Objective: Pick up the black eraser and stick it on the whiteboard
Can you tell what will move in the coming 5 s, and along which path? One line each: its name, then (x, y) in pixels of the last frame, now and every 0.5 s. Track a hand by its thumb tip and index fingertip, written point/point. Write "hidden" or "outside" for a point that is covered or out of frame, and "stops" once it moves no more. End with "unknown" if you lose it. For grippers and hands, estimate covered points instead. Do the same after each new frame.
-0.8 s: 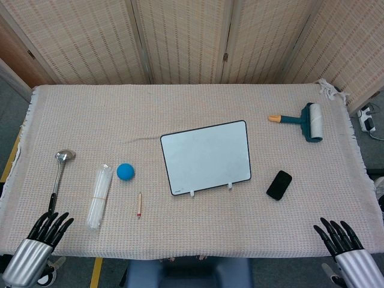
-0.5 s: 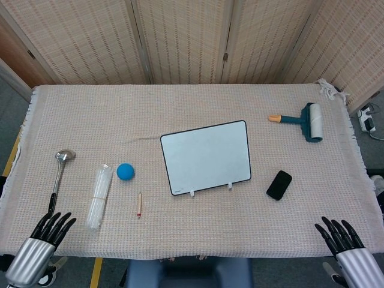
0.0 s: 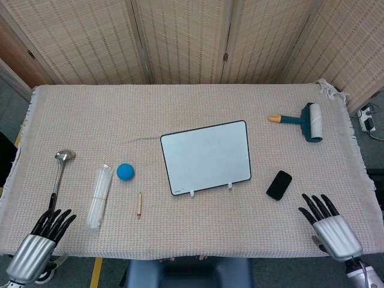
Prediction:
black eraser: (279, 185) (279, 185) (279, 185) (279, 185) (279, 185) (271, 180) (243, 173) (221, 165) (216, 159) stops
left robot hand: (67, 255)/(76, 215) (64, 252)/(70, 212) (63, 251)/(68, 211) (62, 250)/(67, 209) (59, 248)/(63, 208) (59, 250)/(63, 209) (54, 251)/(55, 209) (47, 249)/(47, 208) (44, 247)/(44, 205) (44, 247)/(46, 205) (56, 250)/(58, 208)
right robot hand: (313, 237)/(299, 208) (298, 206)/(285, 181) (285, 196)/(277, 175) (280, 193)/(273, 175) (276, 191)/(271, 176) (270, 187)/(264, 170) (243, 182)/(237, 165) (219, 175)/(214, 158) (214, 170)/(208, 150) (220, 179)/(212, 150) (284, 223)/(276, 187)

